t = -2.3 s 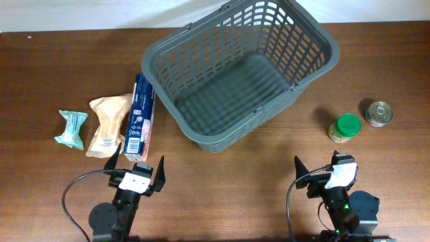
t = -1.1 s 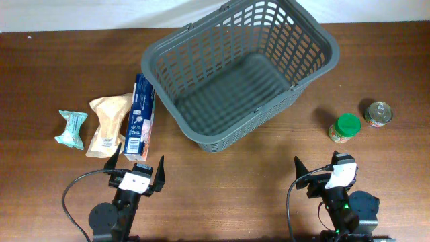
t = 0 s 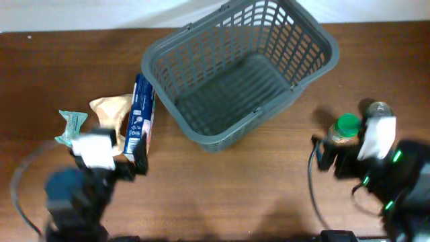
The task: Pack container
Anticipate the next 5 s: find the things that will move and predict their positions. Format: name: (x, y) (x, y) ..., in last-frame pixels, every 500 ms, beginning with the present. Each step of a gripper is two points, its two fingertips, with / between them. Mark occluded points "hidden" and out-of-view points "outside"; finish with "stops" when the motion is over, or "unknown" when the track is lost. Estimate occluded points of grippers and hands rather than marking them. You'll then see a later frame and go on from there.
grey plastic basket: (240, 73) (240, 73) (240, 73) (240, 73) (240, 73) (242, 70) (245, 62) (250, 60) (252, 59) (251, 59) (248, 59)
robot's left gripper: (100, 127)/(141, 131) (74, 51)/(123, 56) (147, 95)/(147, 95) (206, 144)/(206, 144) (236, 158)/(236, 158) (227, 152)/(227, 152) (215, 134)/(215, 134) (196, 110)/(196, 110) (174, 109)/(174, 109) (100, 96)/(120, 98) (96, 98)/(118, 99)
robot's right gripper: (319, 133)/(358, 130) (318, 59)/(353, 59) (334, 51)/(334, 51) (319, 53)/(319, 53) (317, 56)/(317, 56) (317, 66)/(317, 66) (317, 74)/(317, 74) (303, 83)/(303, 83) (308, 63)/(308, 63) (380, 52)/(380, 52) (345, 40)/(345, 40)

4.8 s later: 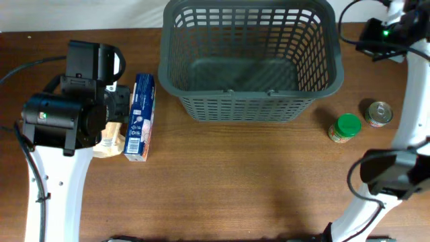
grey plastic basket: (251, 59) (245, 59) (240, 59) stops
blue tissue pack: (140, 117) (140, 117) (140, 117) (140, 117) (141, 117) (144, 118) (117, 67) (100, 36) hidden (241, 50) (232, 65)
robot's left gripper: (96, 97)/(119, 98) (96, 98)/(118, 100) (94, 98)/(121, 100) (90, 98)/(123, 98) (123, 116)/(147, 118) (142, 124)/(156, 126) (122, 99)/(125, 99) outside (227, 40)/(227, 44) (223, 47)/(223, 55) (201, 2)/(221, 38)
robot's right gripper: (359, 46)/(359, 46) (335, 34)/(336, 34) (331, 36)/(331, 36) (398, 48)/outside (402, 49)/outside stops

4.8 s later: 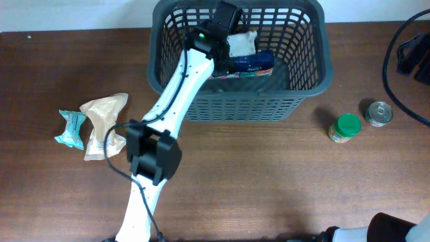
beige pouch: (105, 126) (105, 126) (105, 126) (105, 126) (107, 126) (95, 56) (174, 55) (257, 74) (256, 82) stops
robot's left gripper: (220, 28)/(228, 60) (86, 3)/(131, 27) (74, 107)/(106, 104) (92, 126)/(120, 121) (107, 125)/(107, 125) (91, 27)/(91, 27) (238, 7)/(238, 7) (263, 72)/(263, 72) (262, 51)/(269, 82) outside/(178, 13) (41, 112)/(75, 105)

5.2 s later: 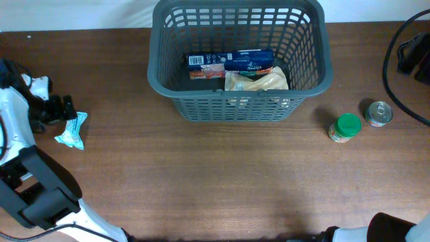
small teal packet: (71, 129) (71, 130) (72, 114) (64, 19) hidden (213, 80) (201, 85) stops
robot's left gripper: (44, 123)/(76, 114) (69, 134)/(92, 129) (75, 126)/(76, 126) outside (225, 18)/(226, 19) (204, 81)/(205, 82) (197, 53)/(212, 81) outside (31, 72)/(70, 62) (39, 80)/(77, 70) (39, 80)/(77, 70)
robot's right gripper: (402, 49)/outside (402, 49)/outside (402, 49)/outside (402, 49)/outside (402, 49)/outside (402, 49)/outside (402, 49)/outside (410, 32)/outside (390, 68)/(428, 87) (388, 90)/(415, 110) (369, 93)/(393, 111)

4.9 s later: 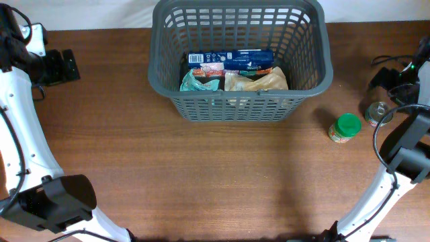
small tin can: (378, 114) (378, 114) (378, 114) (378, 114) (378, 114) (377, 114) (373, 93) (369, 71) stops
robot's right gripper: (370, 90)/(394, 109) (367, 104)/(392, 122) (365, 106)/(389, 124) (365, 106)/(389, 124) (365, 108)/(386, 124) (368, 111)/(382, 122) (371, 114)/(383, 123) (371, 103)/(388, 116) (381, 18)/(410, 30) (377, 37)/(405, 49) (360, 57)/(385, 70)

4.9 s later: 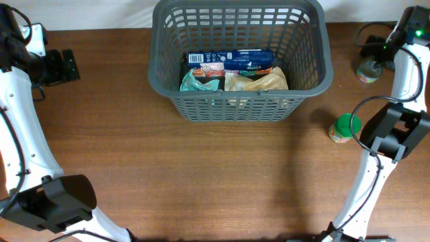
small tin can: (369, 71) (369, 71) (370, 72) (371, 77) (371, 84) (371, 92) (371, 97) stops
robot's right gripper: (363, 53)/(389, 66) (358, 62)/(382, 75) (359, 67)/(378, 77) (357, 78)/(375, 88) (364, 69)/(383, 83) (363, 80)/(378, 91) (359, 95)/(377, 107) (367, 84)/(393, 99) (374, 73)/(403, 89) (360, 90)/(386, 105) (357, 94)/(382, 109)

